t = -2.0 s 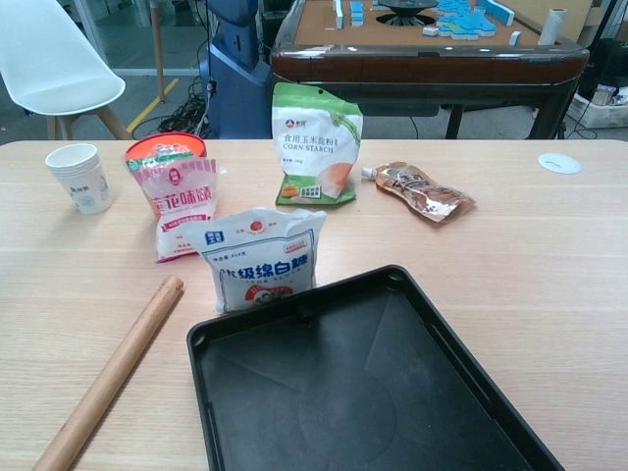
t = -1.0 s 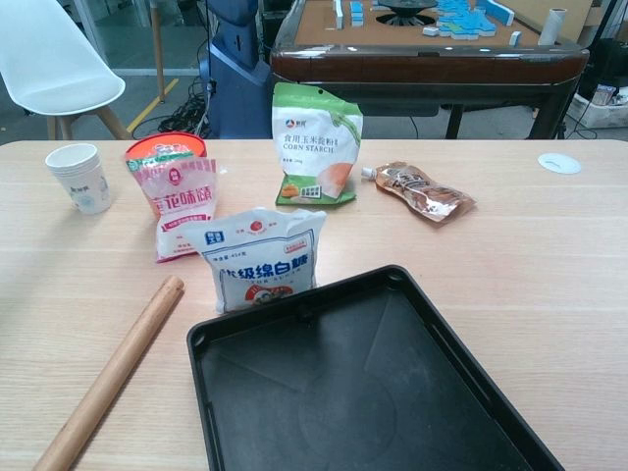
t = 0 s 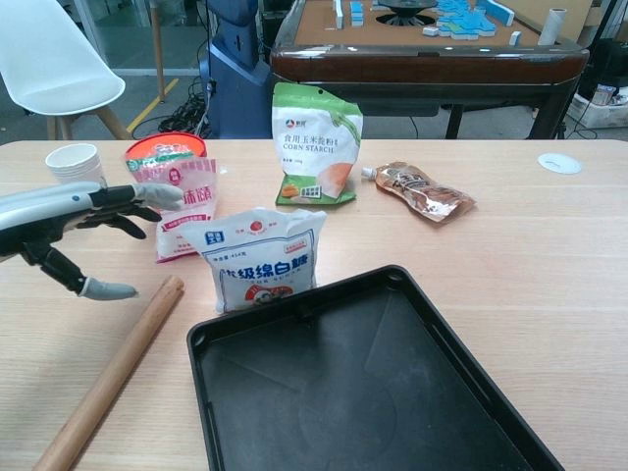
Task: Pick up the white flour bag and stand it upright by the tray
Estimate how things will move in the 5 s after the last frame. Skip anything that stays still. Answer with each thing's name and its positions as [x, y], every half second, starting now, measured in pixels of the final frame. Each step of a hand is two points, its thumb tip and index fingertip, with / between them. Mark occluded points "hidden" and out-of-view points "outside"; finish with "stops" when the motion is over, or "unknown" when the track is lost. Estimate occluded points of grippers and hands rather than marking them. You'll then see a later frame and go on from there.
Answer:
white bag with blue lettering: [260, 256] [260, 256] [260, 256] [260, 260] [259, 251] [252, 227] [237, 205] [236, 235] [211, 256] [181, 264] [174, 272]
silver five-fingered robot hand: [135, 291]/[182, 195] [198, 292]/[234, 201] [240, 295]/[272, 205] [258, 296]/[284, 219] [267, 283]/[271, 216] [257, 253]/[256, 188] [237, 234]/[254, 176] [221, 254]/[264, 219] [191, 252]/[240, 246] [165, 258]/[210, 257] [162, 265]/[207, 267]

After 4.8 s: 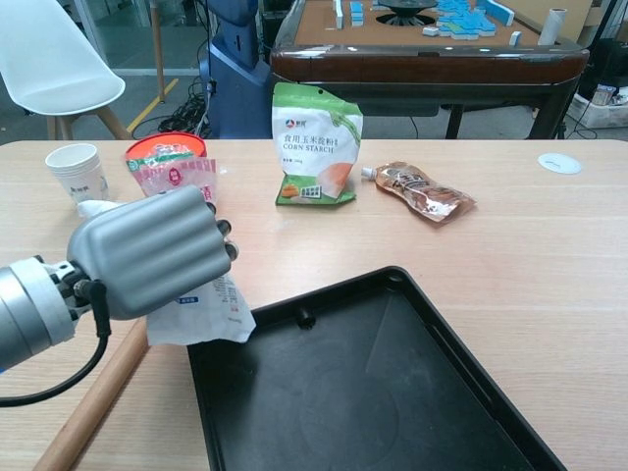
white bag with blue lettering: [172, 270] [177, 275] [177, 285] [175, 272] [181, 270] [201, 258] [236, 232] [253, 212] [258, 211] [269, 228] [266, 235]
silver five-fingered robot hand: [160, 263]/[203, 263] [165, 267]/[212, 272] [167, 277]/[215, 283] [164, 265]/[210, 266] [168, 264]/[214, 263] [187, 260]/[228, 254] [230, 251]/[252, 216] [255, 238]/[256, 179] [264, 237]/[256, 174] [272, 250]/[265, 187] [267, 260]/[267, 193]

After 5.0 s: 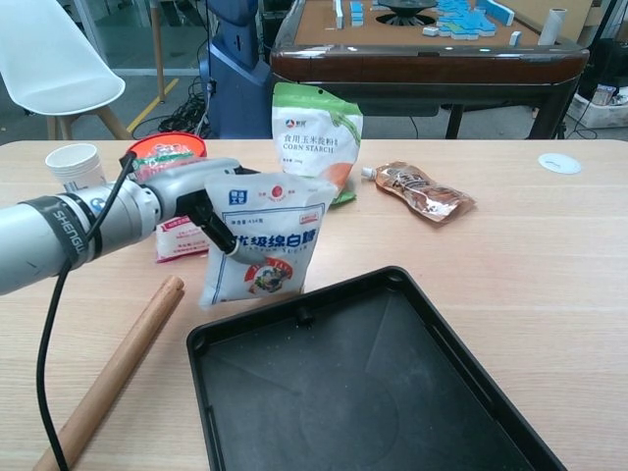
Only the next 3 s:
white bag with blue lettering: [266, 235] [267, 243] [268, 250] stops
silver five-fingered robot hand: [267, 260]/[267, 193] [258, 266]/[279, 181] [253, 270]/[285, 174] [236, 251]/[273, 149] [158, 203]/[199, 94] outside outside

